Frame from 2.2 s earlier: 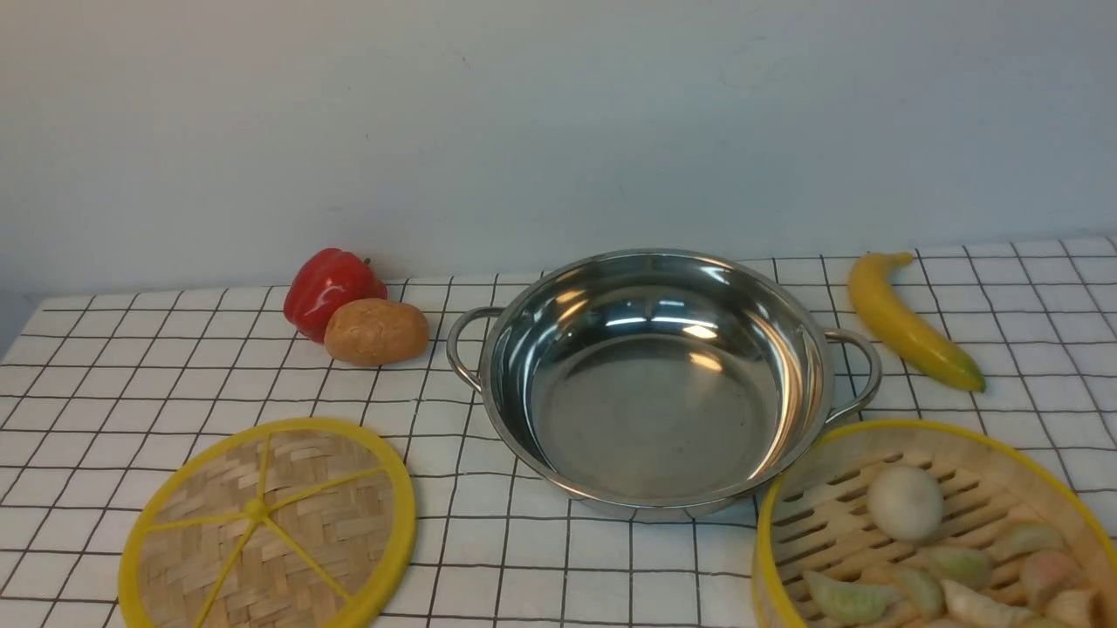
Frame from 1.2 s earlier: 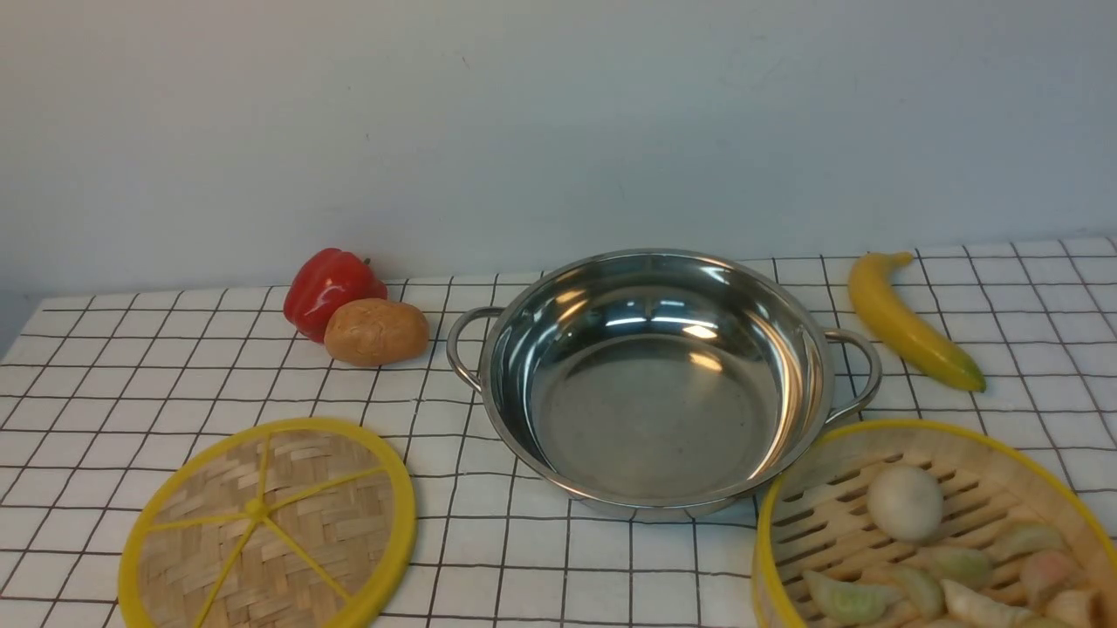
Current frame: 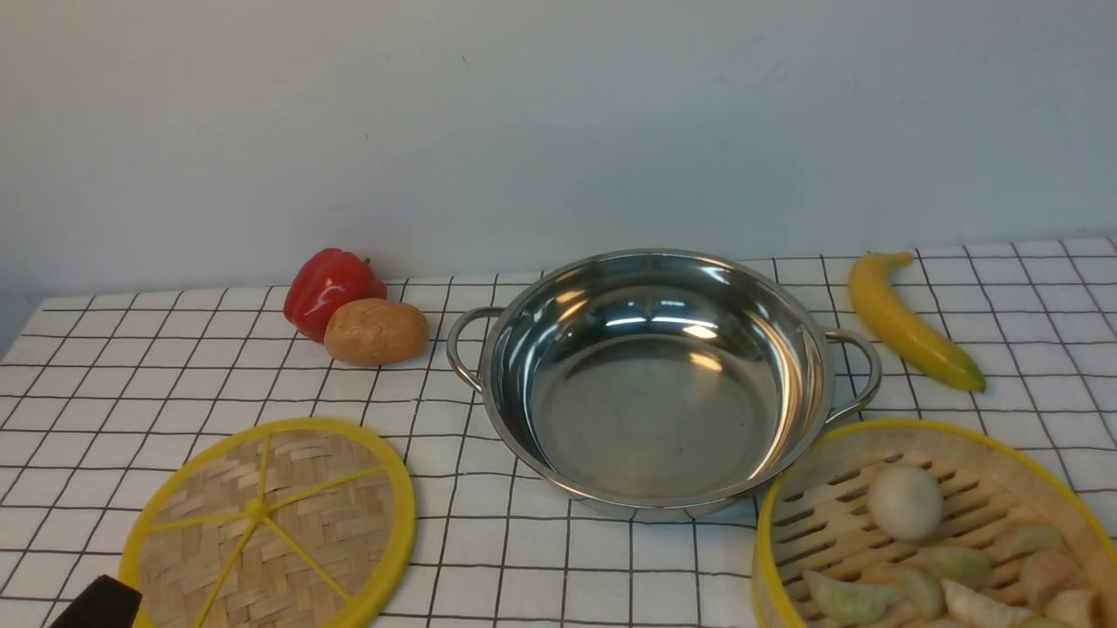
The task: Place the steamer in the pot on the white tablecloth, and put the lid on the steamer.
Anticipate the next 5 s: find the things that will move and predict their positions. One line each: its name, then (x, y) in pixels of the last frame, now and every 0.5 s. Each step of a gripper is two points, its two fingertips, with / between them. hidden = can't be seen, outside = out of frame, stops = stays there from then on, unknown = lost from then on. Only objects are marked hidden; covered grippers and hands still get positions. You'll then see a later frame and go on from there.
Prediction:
bamboo steamer with food: (944, 562) (944, 562) (944, 562) (944, 562) (944, 562) (944, 562) (944, 559) (953, 556) (994, 569) (962, 503) (930, 437)
robot's left gripper: (104, 611)/(122, 593) outside (115, 483)/(160, 478) (196, 533)/(236, 536) stops
robot's right gripper: outside outside outside outside outside (1085, 537)/outside (1085, 541)/(1104, 542) (1106, 552)/outside outside outside outside

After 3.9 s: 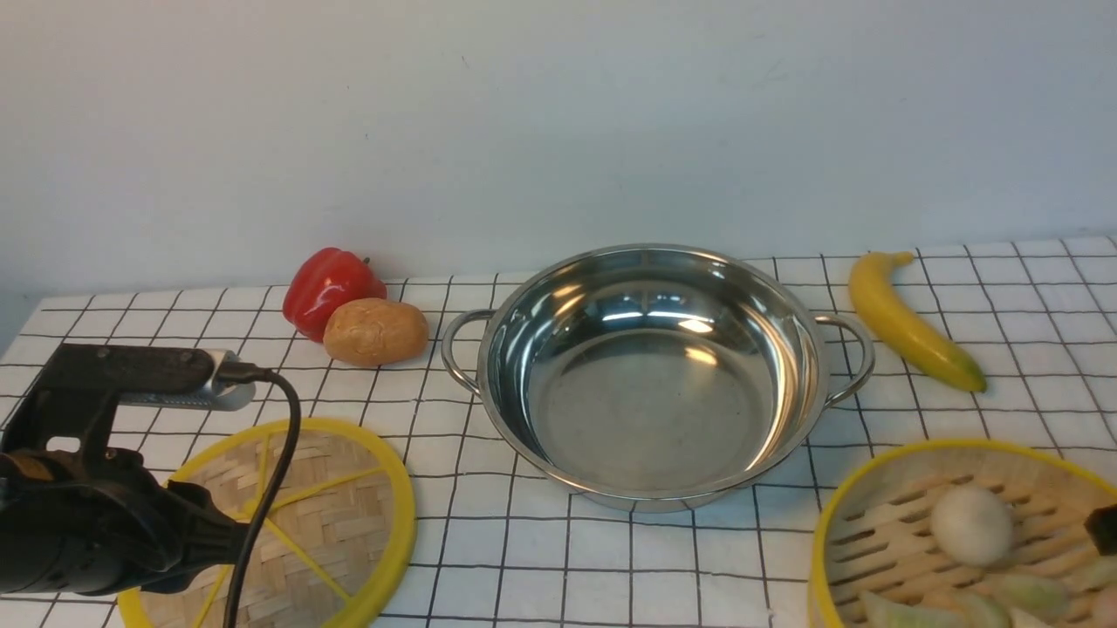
bamboo steamer with food: (1000, 583) (968, 517) (936, 451) (870, 368) (712, 292) (664, 336) (661, 364) (644, 373) stops
robot's left gripper: (192, 532)/(232, 537) (192, 532)/(232, 537) (192, 532)/(232, 537) (192, 532)/(232, 537) (192, 533)/(232, 537) (192, 533)/(232, 537) (192, 533)/(232, 538) (193, 533)/(233, 538) (194, 543)/(234, 547) (192, 520)/(231, 524) (227, 506)/(263, 508)
robot's right gripper: outside outside outside (1068, 312)/(1084, 312) (813, 235)/(826, 235) (783, 297)/(794, 297) (776, 323)/(788, 322) (754, 331)/(765, 330) (730, 324)/(775, 321) (750, 286)/(806, 281) outside

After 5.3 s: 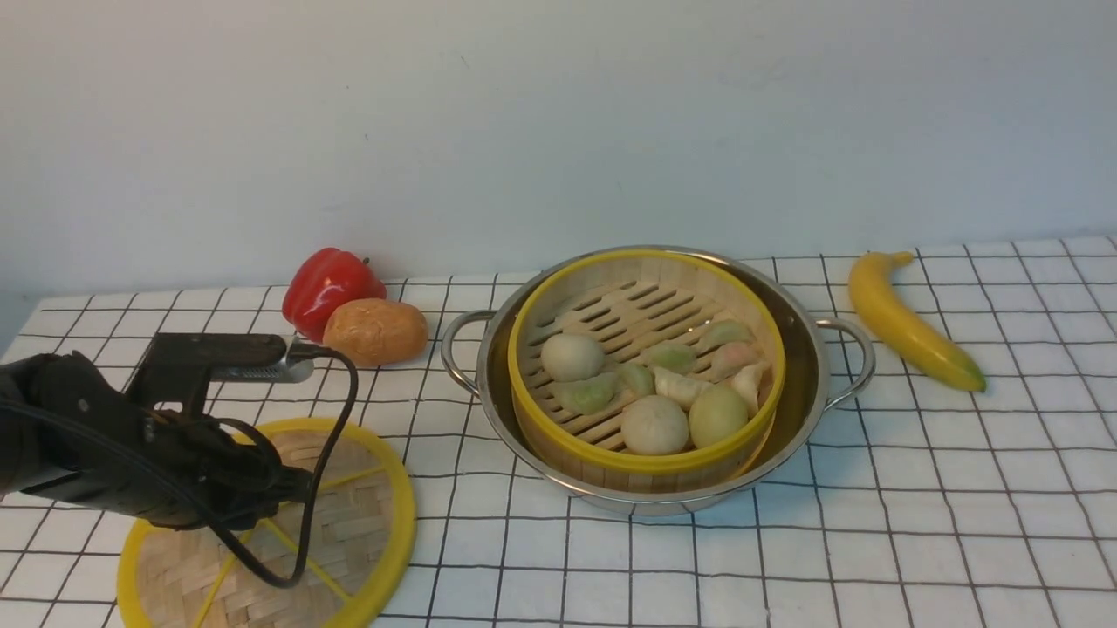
yellow-rimmed woven lid: (267, 532) (239, 467) (371, 351) (581, 317) (637, 338) (639, 343) (640, 346) (643, 348) stops
robot's left gripper: (246, 497)/(281, 499) (252, 498)/(270, 500) (325, 257)/(344, 262) (620, 279)/(635, 290) (636, 300)/(650, 311) (646, 291)/(660, 301) (646, 294)/(660, 304) (639, 311)/(653, 321) (646, 300)/(661, 311) (647, 300)/(661, 310) (649, 309)/(663, 319)

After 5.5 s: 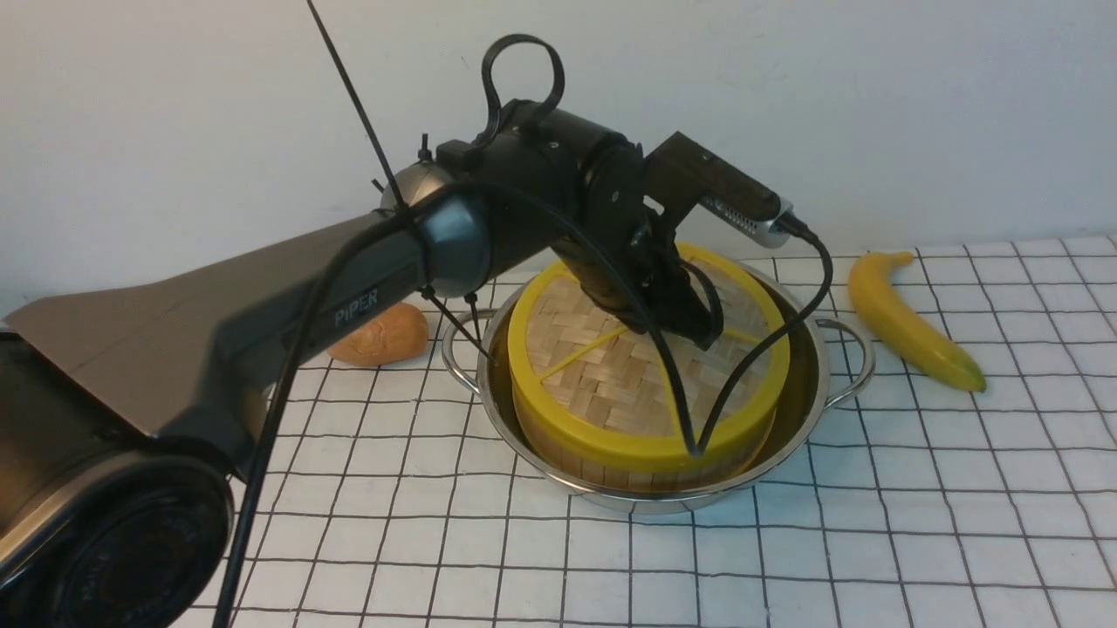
robot's left gripper: (648, 307)/(662, 318) (629, 275)/(677, 315) (456, 115)/(484, 139) (289, 207)/(289, 207) (216, 549)/(216, 549) (200, 553)/(204, 556) outside outside/(12, 624) outside stops

